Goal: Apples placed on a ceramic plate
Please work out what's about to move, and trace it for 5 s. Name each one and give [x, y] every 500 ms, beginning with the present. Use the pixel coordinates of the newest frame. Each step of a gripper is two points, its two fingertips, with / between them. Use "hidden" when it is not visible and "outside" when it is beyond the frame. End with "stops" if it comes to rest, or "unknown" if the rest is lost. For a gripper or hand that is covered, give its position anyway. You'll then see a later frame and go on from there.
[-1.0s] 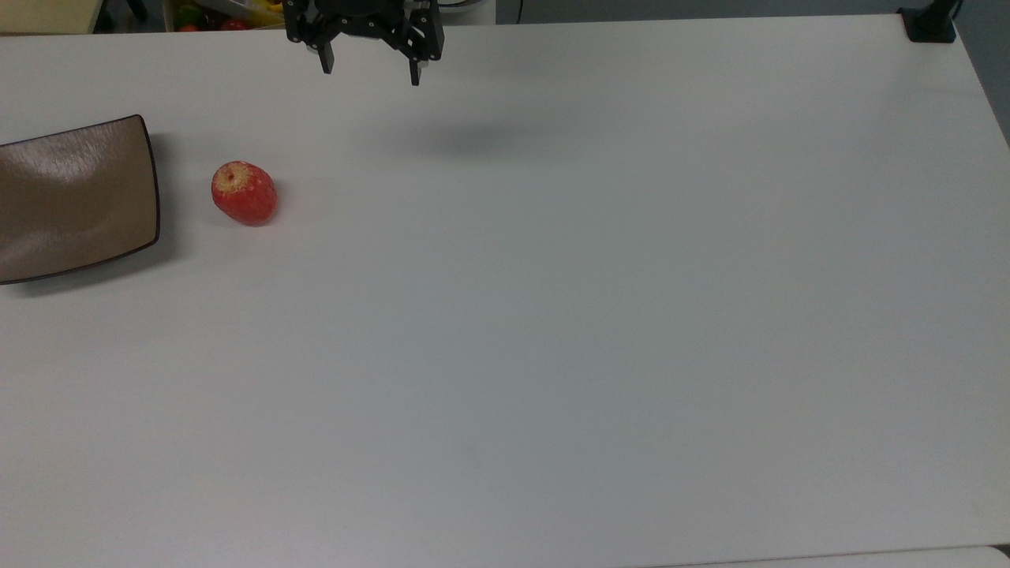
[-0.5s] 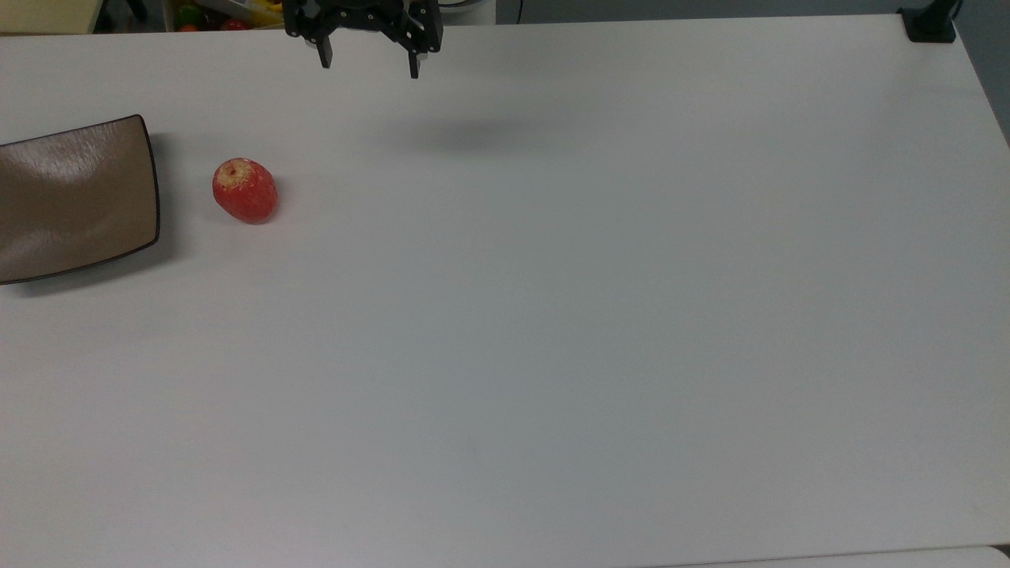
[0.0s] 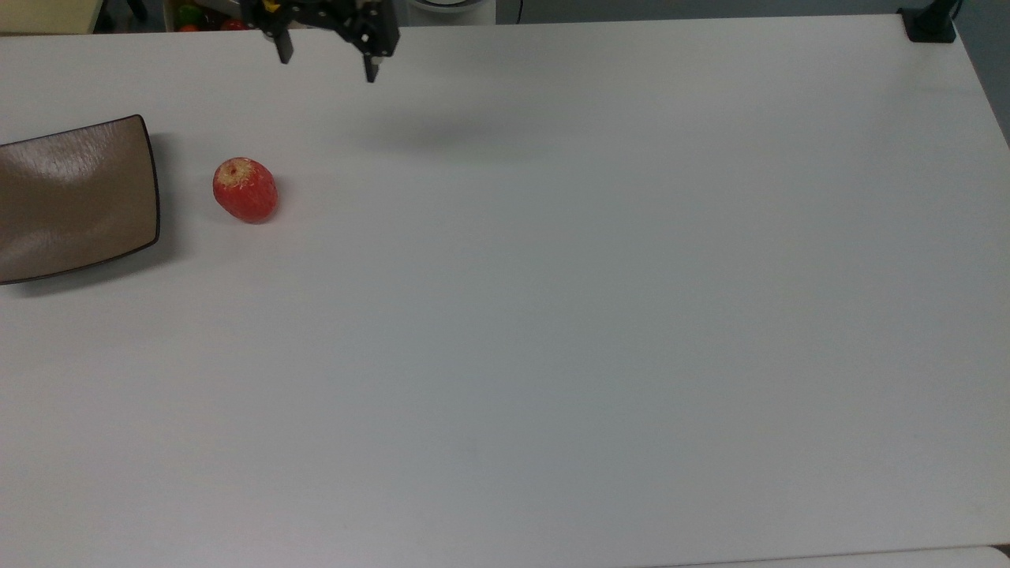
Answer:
red apple: [245, 189] [245, 189] [245, 189] [245, 189] [245, 189] [247, 192] [250, 194] [207, 176] [106, 158] [39, 207] [79, 175]
gripper: [290, 60]/[367, 77] [197, 83]/[259, 114] [191, 130]/[248, 162] [207, 156]/[263, 186] [213, 162]/[268, 192] [215, 173]/[268, 202] [223, 181]/[265, 203] [187, 164]/[230, 187] [82, 138]/[119, 167] [69, 135]/[120, 175] [83, 136]/[135, 175]

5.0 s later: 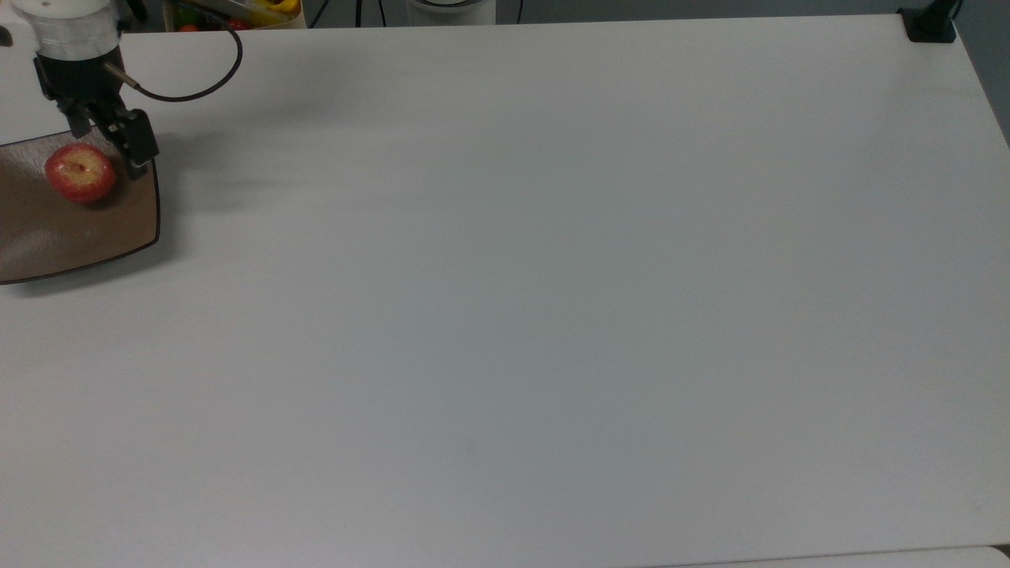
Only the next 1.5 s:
red apple: [80, 174] [60, 214] [58, 202] [60, 202]
gripper: [84, 136]/[137, 175] [152, 65]/[224, 87] [256, 23]/[335, 29] [344, 44]/[423, 49]

